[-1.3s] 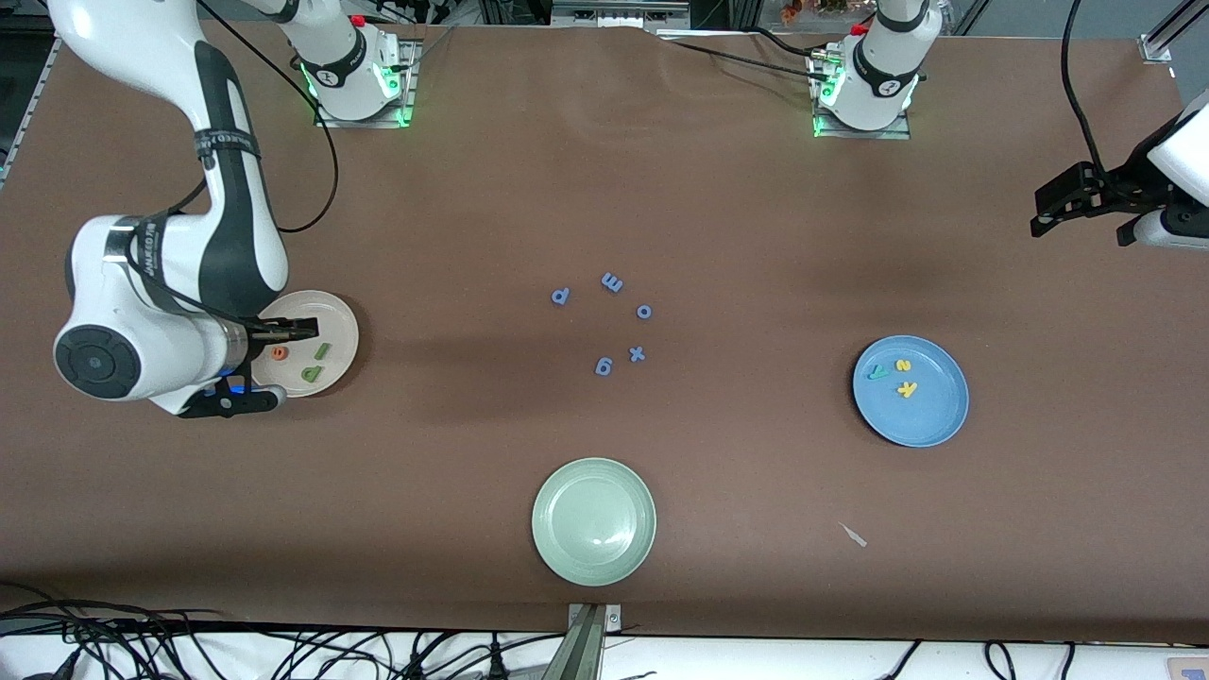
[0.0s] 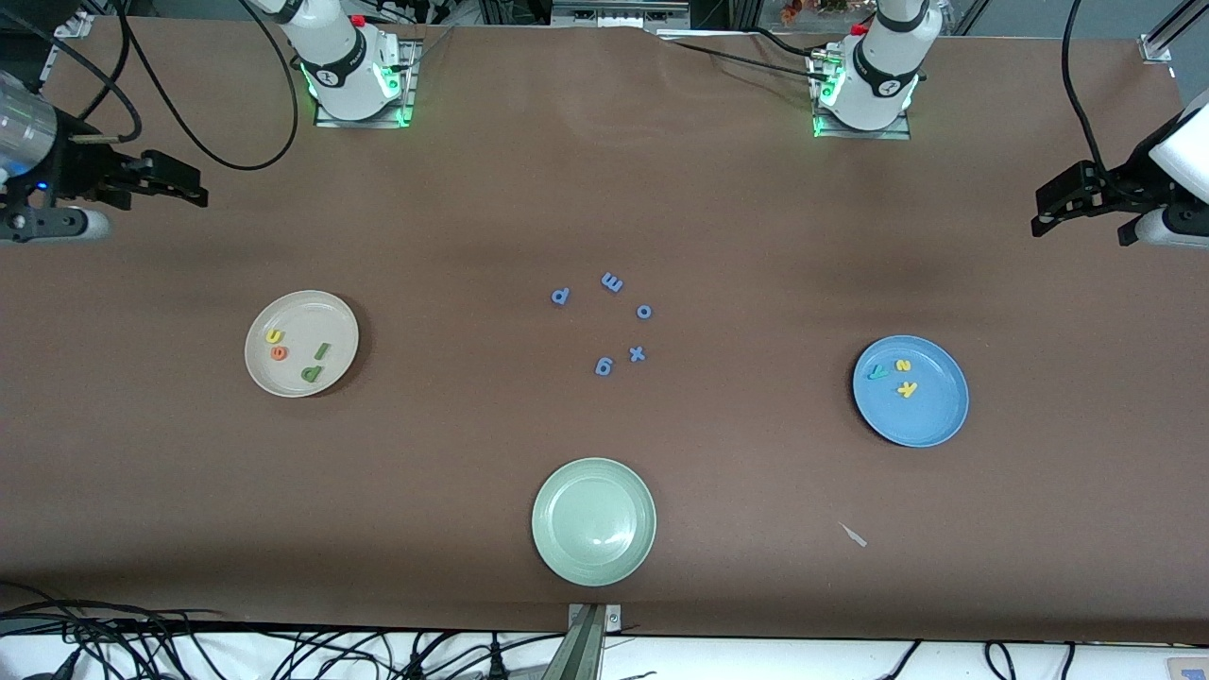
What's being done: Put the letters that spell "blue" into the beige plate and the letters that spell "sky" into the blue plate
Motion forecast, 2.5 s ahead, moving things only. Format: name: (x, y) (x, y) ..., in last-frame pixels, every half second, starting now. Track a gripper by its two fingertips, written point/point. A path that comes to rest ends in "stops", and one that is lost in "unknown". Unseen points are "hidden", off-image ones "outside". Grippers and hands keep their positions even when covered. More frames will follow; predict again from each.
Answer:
robot's right gripper: (133, 204)/(203, 201) (104, 188)/(176, 188) (98, 197)/(171, 197) (94, 209)/(167, 209) stops

